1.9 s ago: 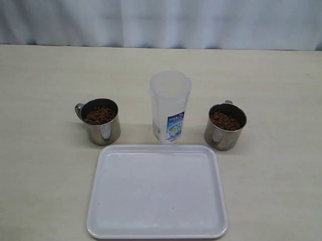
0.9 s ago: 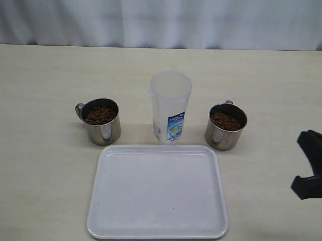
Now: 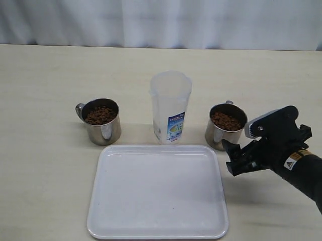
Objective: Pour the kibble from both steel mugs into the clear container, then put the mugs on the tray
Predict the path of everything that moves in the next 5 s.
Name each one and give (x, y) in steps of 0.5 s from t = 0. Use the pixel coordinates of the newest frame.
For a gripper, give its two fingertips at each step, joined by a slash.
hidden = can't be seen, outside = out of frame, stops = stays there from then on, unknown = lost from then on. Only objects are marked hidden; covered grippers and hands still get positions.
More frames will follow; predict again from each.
steel mug with handle: (225, 127) (225, 127) (227, 123) (228, 119) (228, 118) (242, 108) (250, 100) (234, 110) (239, 106) (238, 94) (236, 82)
robot's right gripper: (229, 140)/(258, 126) (216, 137)/(237, 121) (215, 125)/(234, 113) (216, 123)/(237, 111) (208, 123)/(228, 110) (209, 123)/(225, 111) (238, 102)/(261, 94) (219, 120)/(242, 107) (222, 121)/(244, 107) (223, 117)/(245, 101) (223, 96)/(244, 76)

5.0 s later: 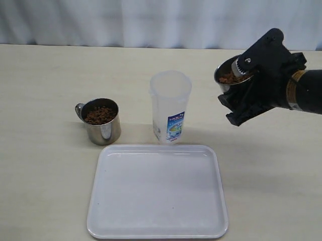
steel mug with handle: (236, 82) (224, 57) (208, 47) (203, 52) (200, 53) (197, 52) (195, 53) (193, 52) (191, 48) (191, 50) (191, 47)
robot's right gripper: (223, 96)/(244, 76) (212, 72)/(233, 45) (198, 68)/(212, 36) (197, 71)/(205, 38) (193, 69)/(199, 36) (192, 70)/(195, 37) (188, 70)/(191, 37) (190, 69)/(189, 37) (189, 62)/(187, 29) (190, 65)/(185, 32) (191, 60)/(185, 28)

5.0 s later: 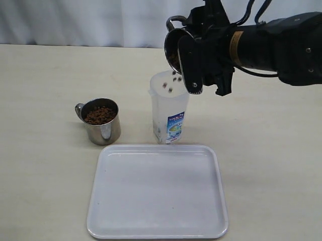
steel mug with handle: (191, 47) (186, 46) (187, 45) (186, 43) (185, 40) (182, 41) (180, 42) (181, 41) (179, 42) (176, 43) (173, 45)
robot's right gripper: (191, 60)/(185, 28) (190, 58)/(181, 27) (191, 58)/(180, 28) (190, 53)/(179, 22) (191, 52)/(178, 22) (192, 51)/(177, 23) (189, 51)/(173, 23) (190, 50)/(172, 24) (188, 50)/(169, 25) (187, 52)/(167, 28) (185, 54)/(164, 31)

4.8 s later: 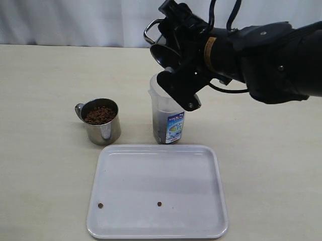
steel mug with handle: (174, 44) (172, 47) (174, 52) (175, 53) (183, 40) (234, 33) (246, 92) (237, 112) (232, 119) (235, 124) (236, 125)
robot's right gripper: (186, 51)/(165, 27) (185, 56)/(162, 33) (185, 62)/(160, 42) (186, 59)/(160, 41) (190, 56)/(178, 25) (216, 55)/(233, 24) (221, 110)/(234, 88) (218, 121)/(232, 104) (214, 129)/(226, 112) (231, 119)/(250, 100) outside

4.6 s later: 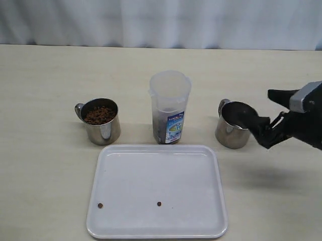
robot's left gripper: outside outside outside outside outside outside outside outside outside (73, 135)/(77, 140) (82, 118)/(98, 136)
robot's right gripper: (241, 111)/(264, 95) outside outside outside outside outside outside stops

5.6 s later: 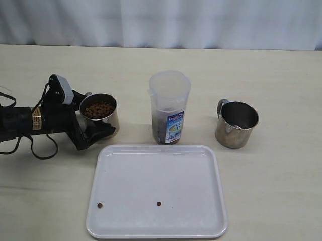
steel mug with handle: (100, 116) (102, 106) (98, 94) (73, 76) (99, 49) (131, 45) (144, 48) (147, 49) (150, 49) stops
robot's left gripper: (102, 106)/(113, 126) (112, 105)/(120, 122) (109, 87)/(117, 105) (78, 67)/(94, 89) (95, 39)/(115, 67) (126, 34)/(143, 62) (141, 39)/(152, 71) (144, 34)/(151, 68) (149, 36)/(153, 70) (150, 36)/(151, 69) (151, 36)/(148, 69)

